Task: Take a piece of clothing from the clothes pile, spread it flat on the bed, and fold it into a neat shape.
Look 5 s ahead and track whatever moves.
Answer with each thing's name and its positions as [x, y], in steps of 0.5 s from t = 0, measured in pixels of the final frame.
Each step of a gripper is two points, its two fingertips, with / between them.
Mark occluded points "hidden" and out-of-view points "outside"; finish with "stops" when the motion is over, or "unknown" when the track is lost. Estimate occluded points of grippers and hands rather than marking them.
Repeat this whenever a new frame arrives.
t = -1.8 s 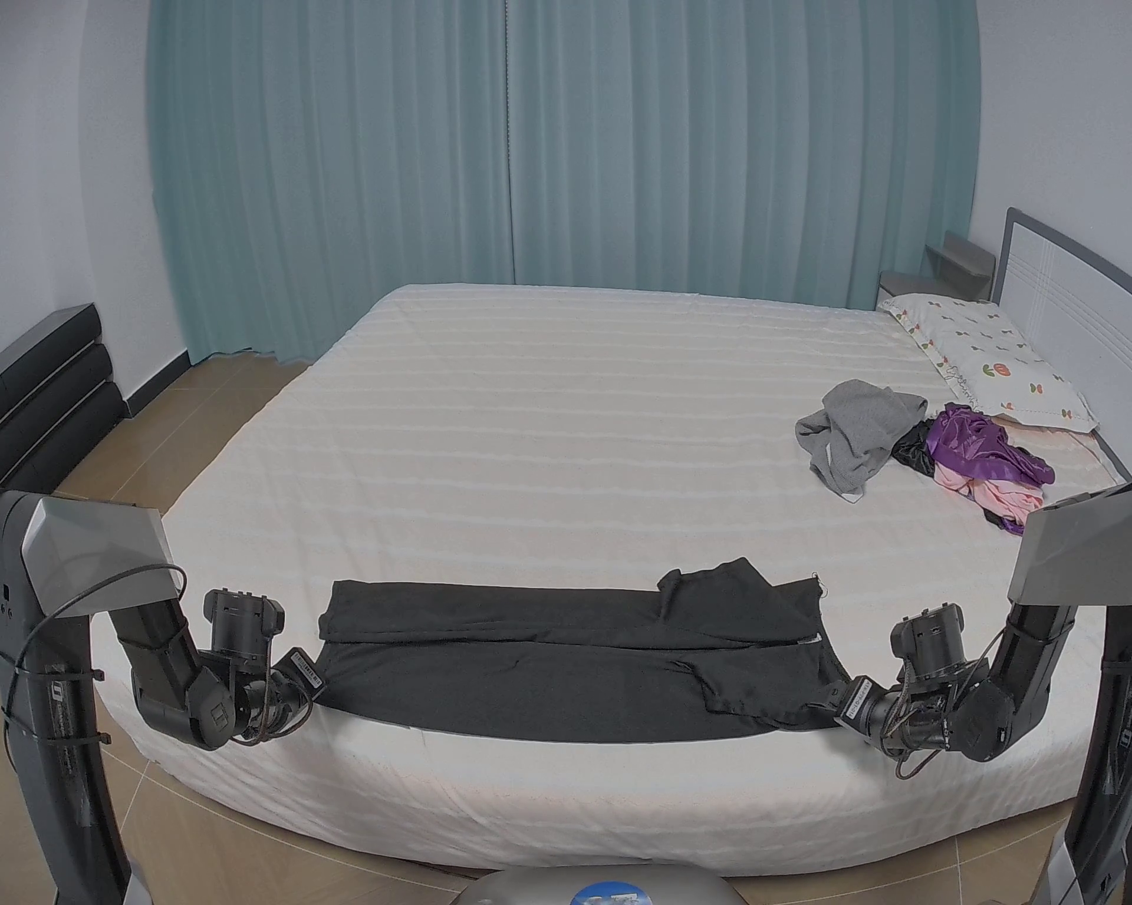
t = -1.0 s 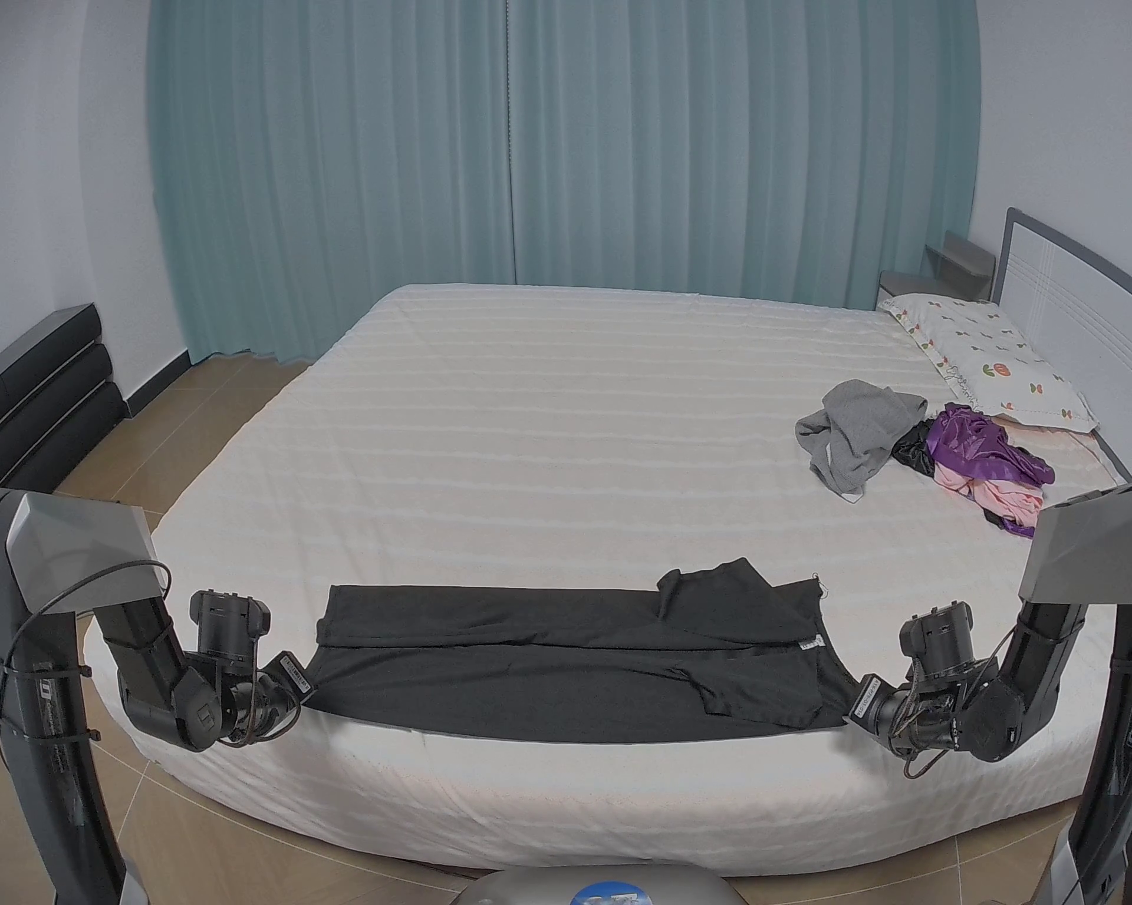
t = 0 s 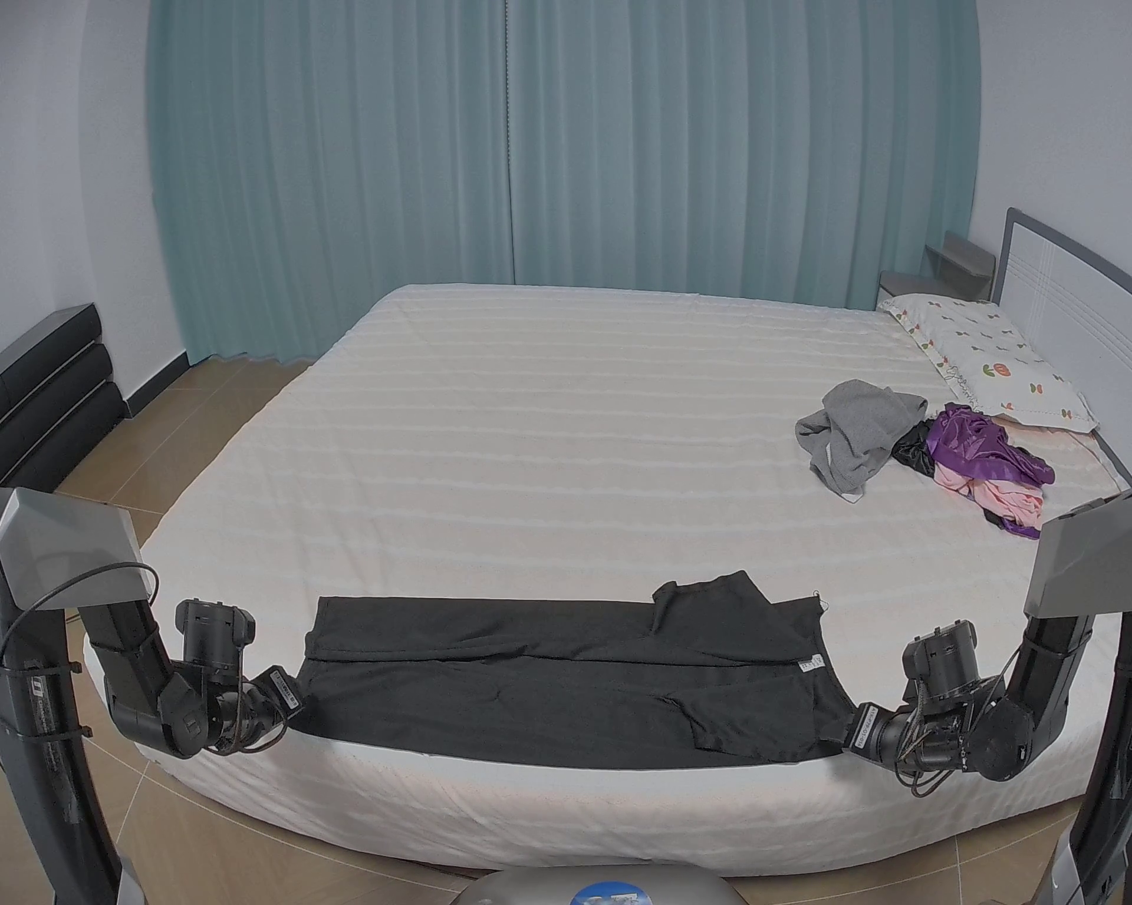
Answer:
black shirt: [580, 679] [580, 679] [580, 679] [580, 679] [580, 679] [580, 678] [578, 672] [570, 647] [570, 641] [570, 643] [572, 656]
robot's left gripper: [264, 720]/[305, 693] [262, 668]/[312, 622] [295, 657]/[344, 614] [317, 630]/[320, 627] [317, 618]/[320, 615] [316, 615]/[319, 612] [311, 585]/[313, 582] [303, 509]/[306, 506] [304, 510]/[307, 507] [299, 501]/[302, 498] [299, 513]/[302, 510]
robot's right gripper: [828, 734]/[871, 752] [834, 656]/[887, 694] [831, 621]/[876, 669] [792, 615]/[841, 663] [760, 617]/[813, 661] [786, 639]/[791, 643] [797, 604]/[800, 606] [804, 539]/[806, 542] [810, 515]/[813, 518] [807, 520]/[810, 523] [807, 532]/[810, 535]

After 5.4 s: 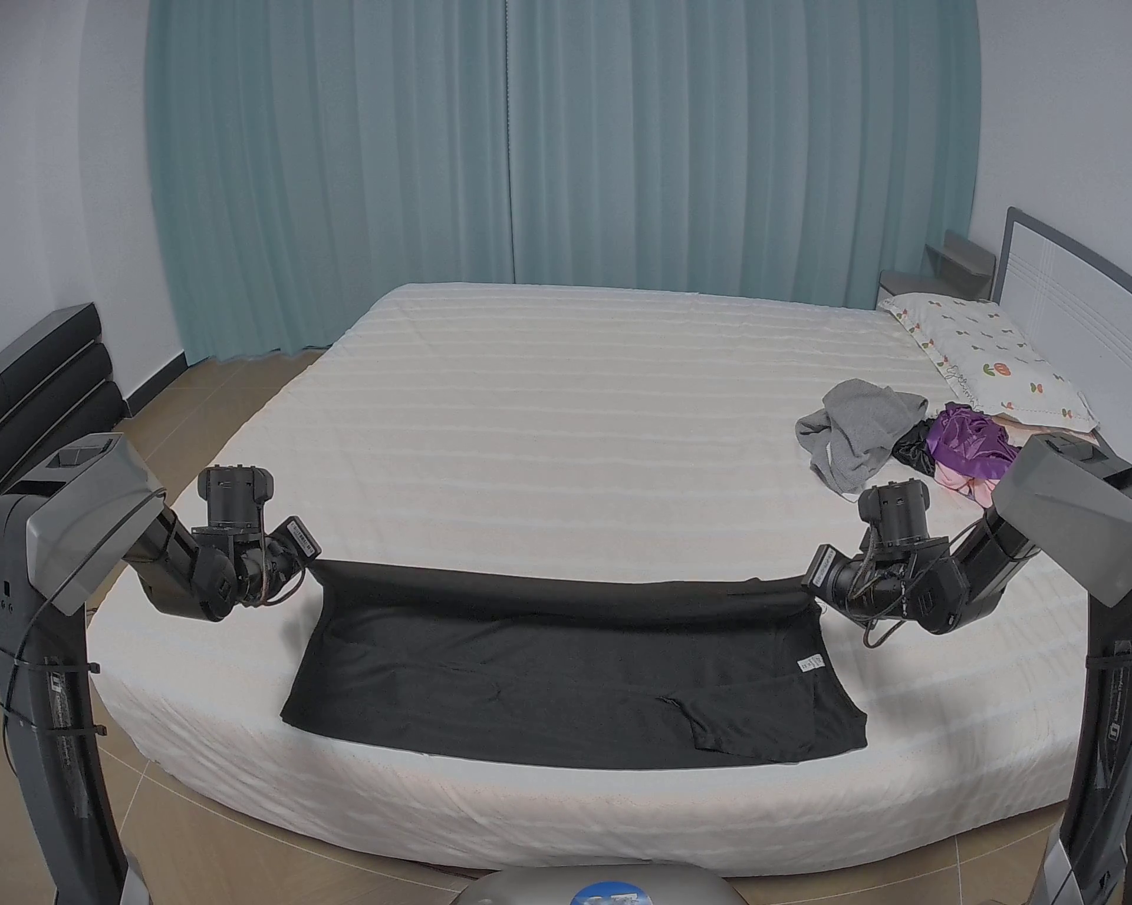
robot's left gripper: [297, 558]/[300, 555] [294, 611]/[298, 608] [294, 627]/[297, 625] [267, 647]/[323, 610] [295, 622]/[349, 584] [301, 639]/[352, 593] [311, 662]/[362, 614] [319, 667]/[371, 623] [326, 645]/[328, 643] [305, 645]/[320, 633] [305, 668]/[359, 623]
robot's right gripper: [811, 585]/[815, 587] [809, 636]/[812, 637] [812, 643]/[815, 645] [785, 633]/[841, 655] [800, 592]/[854, 625] [801, 599]/[851, 637] [806, 608]/[856, 648] stops

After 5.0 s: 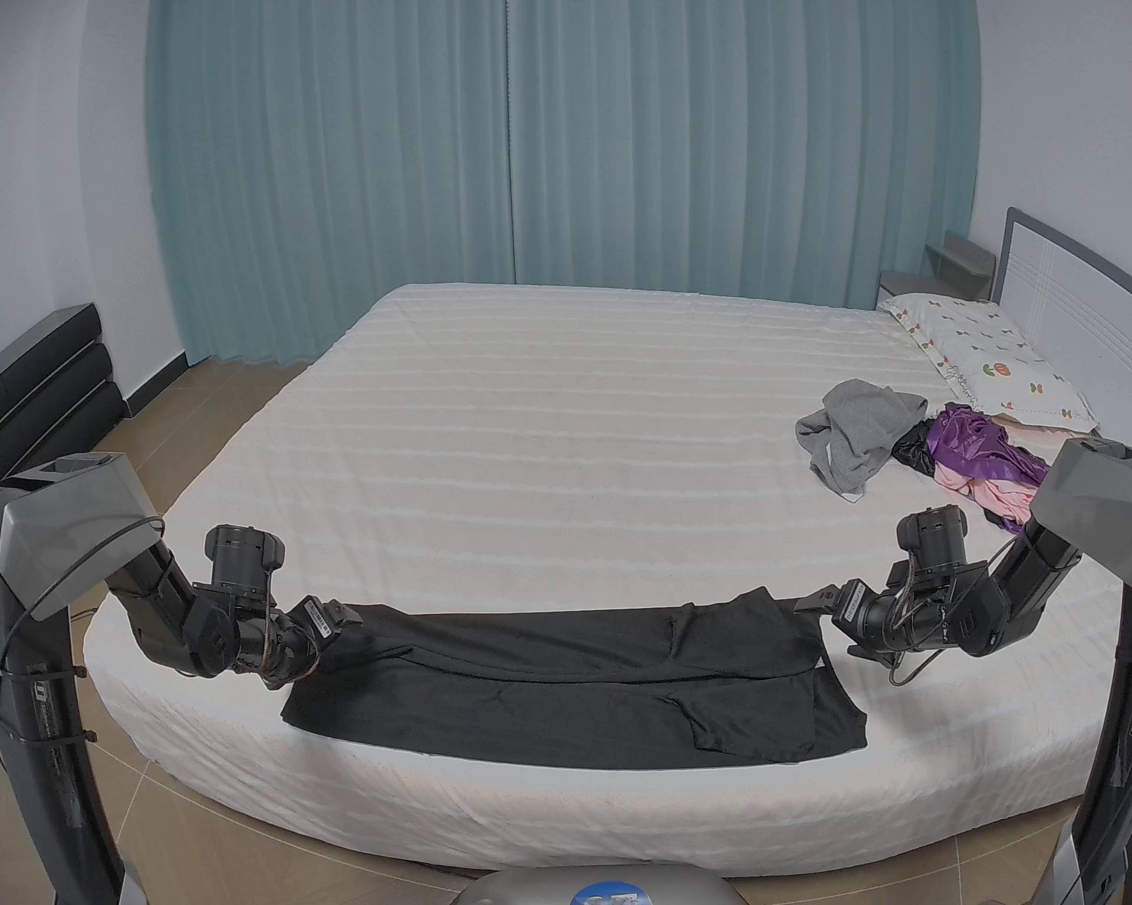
robot's left gripper: [305, 668]/[359, 623] [314, 669]/[357, 636] [319, 645]/[322, 642] [299, 638]/[302, 636] [291, 642]/[294, 640] [294, 641]/[297, 639] [294, 643]/[297, 641] [277, 656]/[313, 634] [280, 625]/[335, 586] [328, 605]/[335, 601] [321, 592]/[324, 590]
robot's right gripper: [799, 610]/[849, 650] [792, 610]/[842, 650] [792, 611]/[843, 651] [793, 615]/[844, 654] [780, 622]/[832, 660] [789, 642]/[803, 652] [812, 656]/[816, 658] [799, 661]/[822, 674] [795, 616]/[845, 657] [809, 613]/[851, 661] [812, 619]/[854, 667]

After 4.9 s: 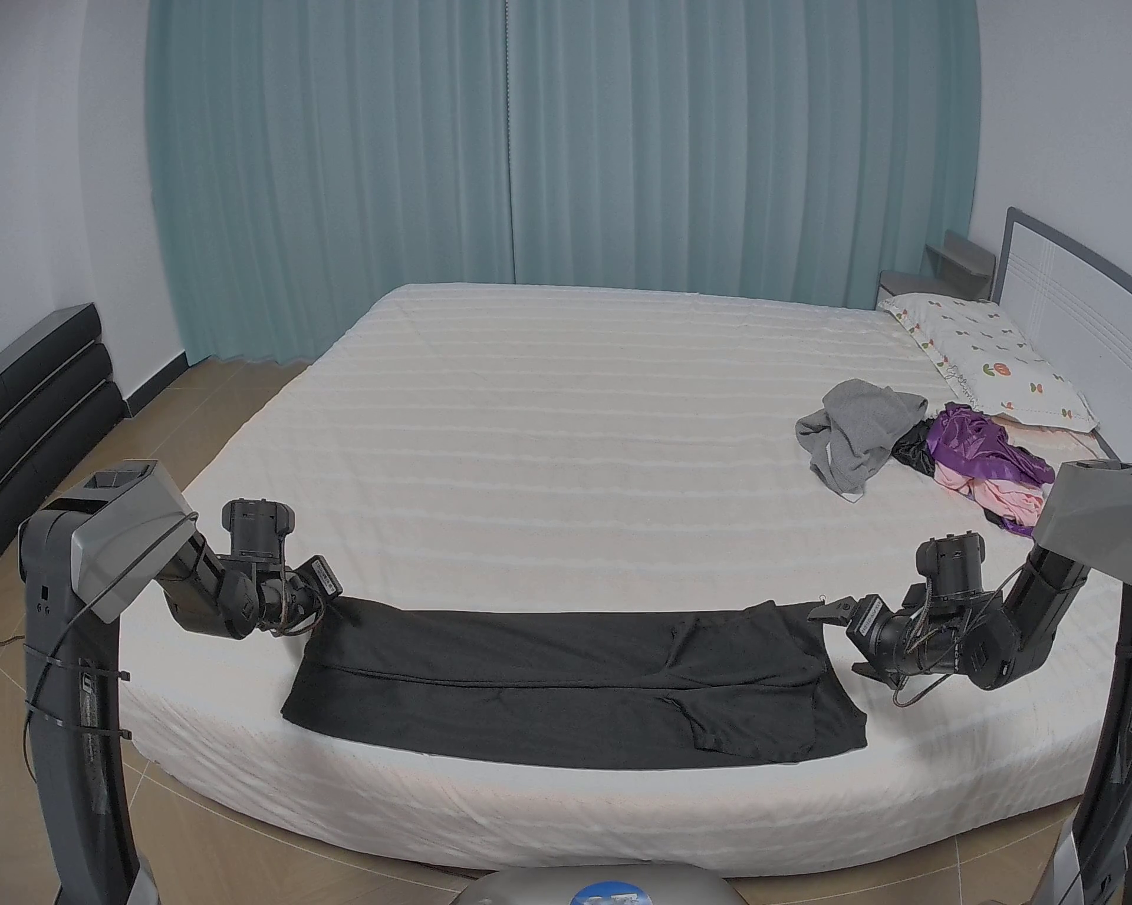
black shirt: [575, 684] [575, 683] [575, 682] [575, 682] [575, 682] [575, 682] [575, 682] [574, 674] [564, 662] [545, 661] [525, 659]
robot's left gripper: [324, 596]/[326, 594] [318, 584]/[322, 581] [294, 614]/[343, 576] [304, 641]/[357, 614] [300, 649]/[355, 628] [320, 659]/[345, 650] [323, 650]/[327, 648] [322, 645]/[326, 643] [327, 617]/[331, 614] [343, 613]/[347, 610] [363, 605]/[367, 603]

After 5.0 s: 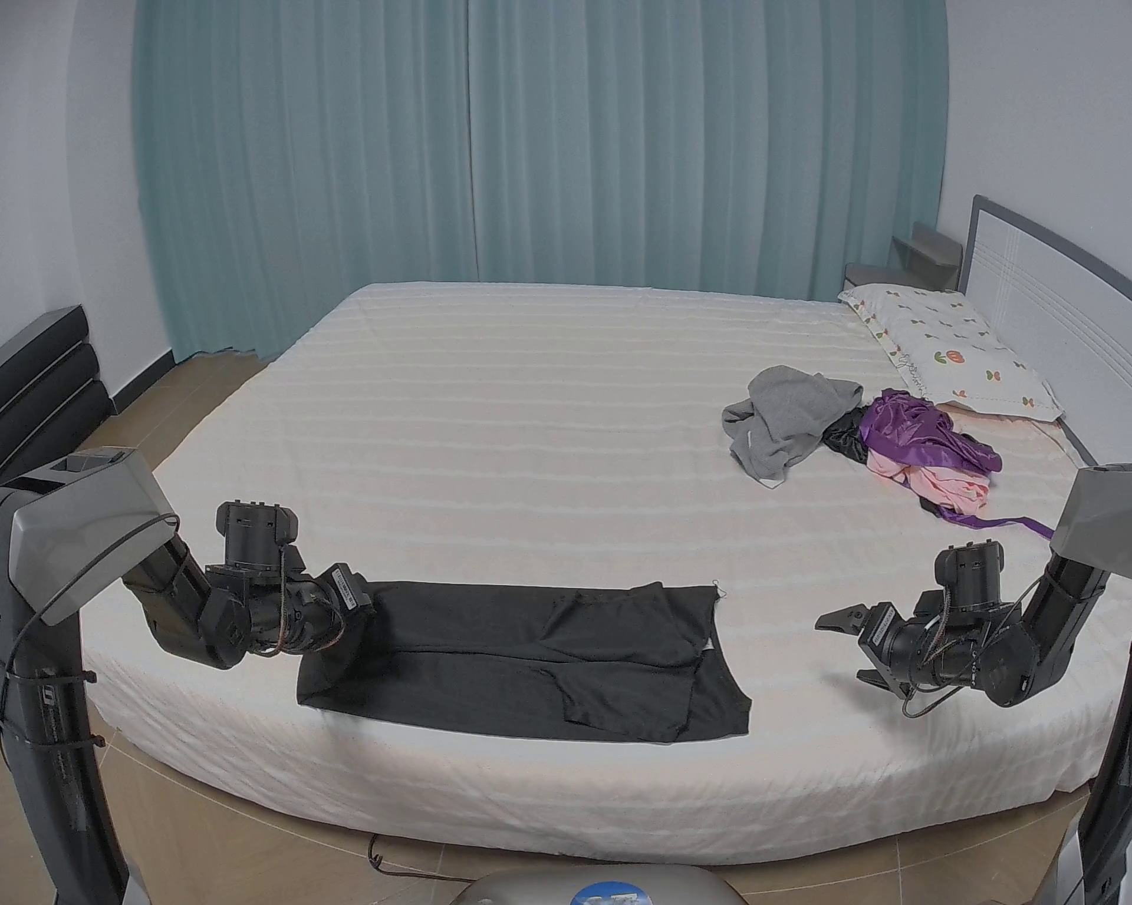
black shirt: [525, 659] [475, 662] [424, 664] [408, 673] [407, 675] [407, 675] [419, 676] [467, 677] [543, 677] [612, 679] [630, 683]
robot's left gripper: [363, 605]/[367, 603] [396, 613]/[401, 611] [439, 605]/[444, 603] [460, 631]/[476, 625] [436, 641]/[505, 601] [409, 647]/[469, 592] [375, 660]/[421, 595] [347, 659]/[386, 591] stops
robot's right gripper: [821, 625]/[861, 674] [818, 629]/[859, 677] [814, 631]/[856, 679] [812, 634]/[853, 681] [811, 635]/[853, 683] [807, 638]/[850, 684] [779, 638]/[829, 679] [700, 645]/[769, 674] [644, 659]/[723, 675] [641, 670]/[724, 671] [680, 678]/[763, 672]

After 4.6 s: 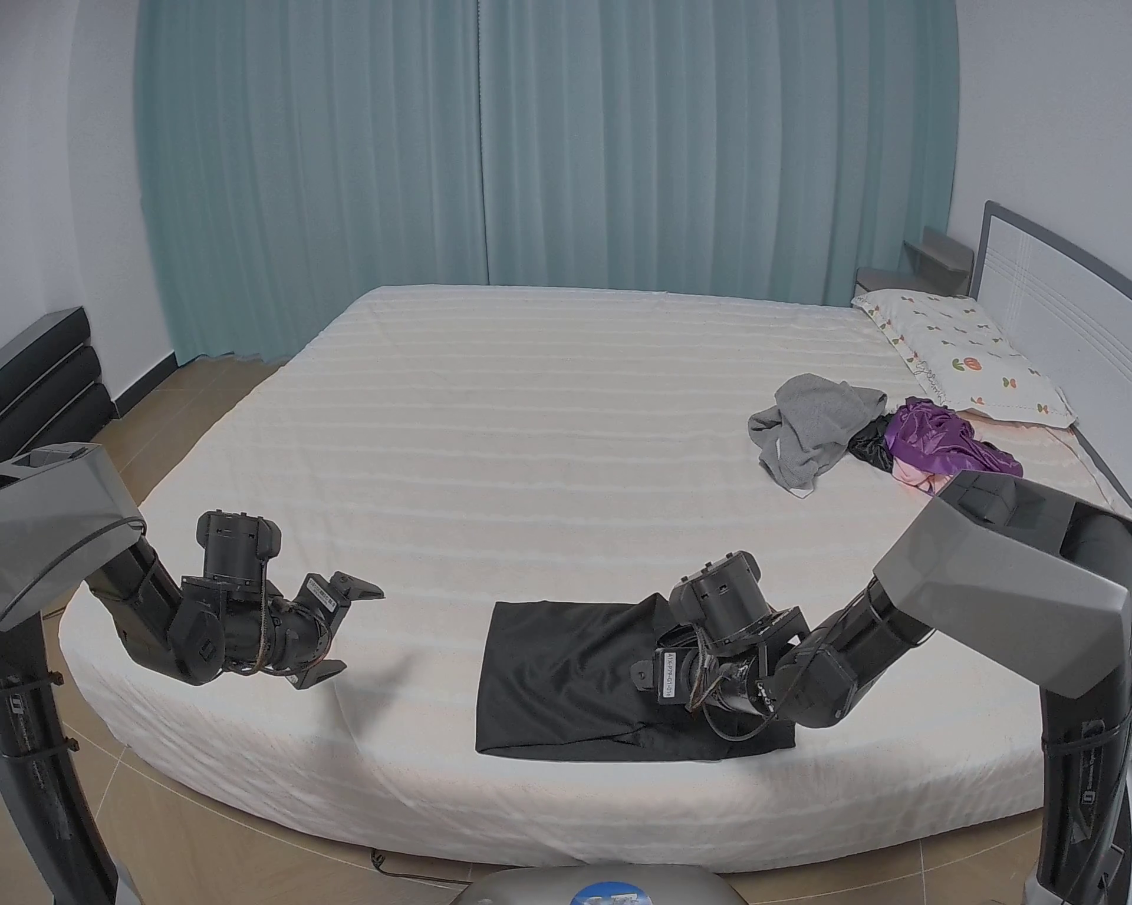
robot's right gripper: [645, 668]/[728, 666] [692, 683]/[774, 677] [755, 701]/[837, 697] [718, 680]/[794, 695] [739, 707]/[751, 709] [776, 719]/[780, 720] [745, 703]/[807, 716] [661, 657]/[733, 686] [639, 638]/[707, 667] [703, 580]/[763, 614] [694, 577]/[755, 602]

